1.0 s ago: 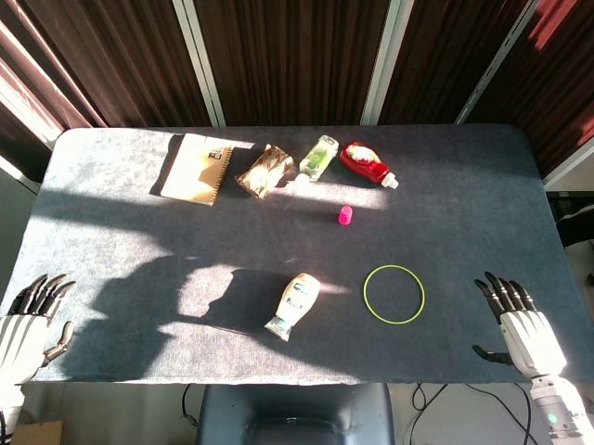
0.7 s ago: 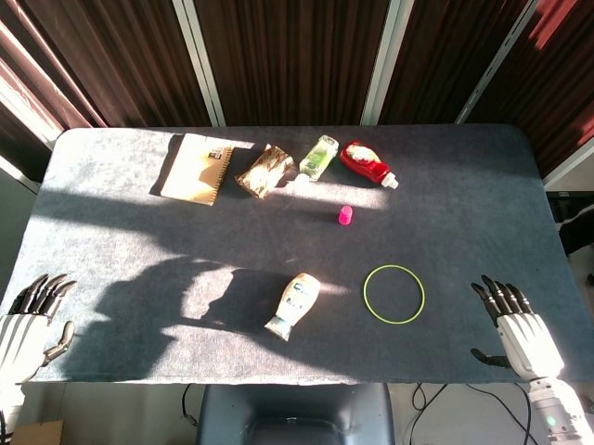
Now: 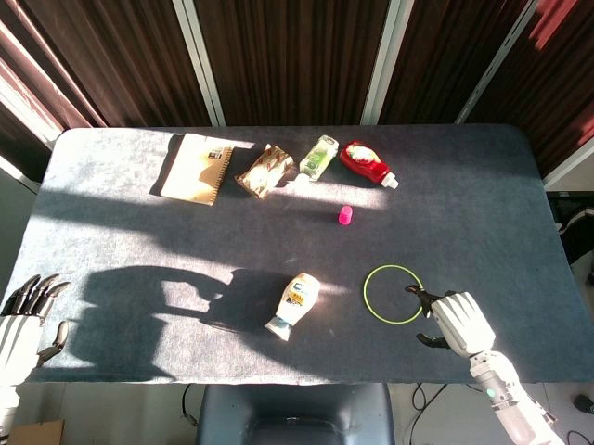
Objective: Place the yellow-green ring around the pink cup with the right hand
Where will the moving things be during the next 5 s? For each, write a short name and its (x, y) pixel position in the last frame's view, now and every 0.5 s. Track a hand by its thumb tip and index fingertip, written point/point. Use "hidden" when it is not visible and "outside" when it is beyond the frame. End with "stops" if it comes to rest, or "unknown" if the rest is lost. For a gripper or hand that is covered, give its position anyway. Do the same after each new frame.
yellow-green ring: (394, 294) (394, 294) (394, 294) (394, 294) (396, 298) (423, 289) (417, 258) (381, 228) (350, 216) (337, 214) (329, 216)
left robot hand: (64, 322)/(69, 283) (58, 323)/(64, 287) (58, 324)/(64, 289) (58, 324)/(63, 289) (58, 324)/(65, 291) (60, 324)/(66, 291) (61, 324)/(69, 293) (62, 325)/(71, 294) (63, 328)/(72, 296) stops
right robot hand: (418, 336)/(406, 288) (408, 333)/(406, 320) (410, 329)/(407, 315) (409, 329)/(407, 316) (412, 327)/(411, 319) (413, 320)/(413, 313) (401, 288)/(403, 282) (363, 258)/(366, 252) (331, 244)/(334, 239) (319, 240)/(323, 236) (315, 242)/(318, 234)

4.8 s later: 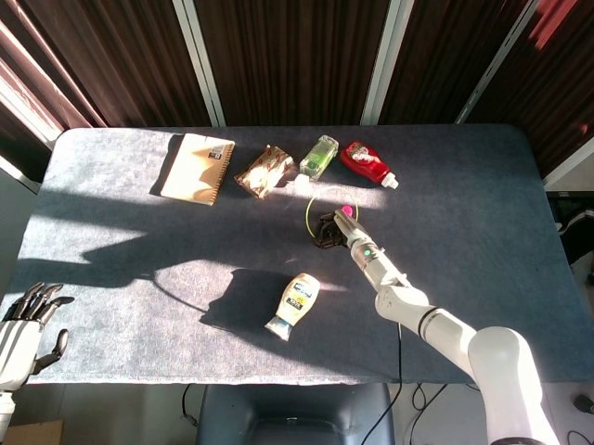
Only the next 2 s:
right robot hand: (315, 241)/(318, 235) (315, 243)/(317, 232) (310, 254)/(310, 236) (346, 264)/(343, 242) (424, 292)/(420, 261)

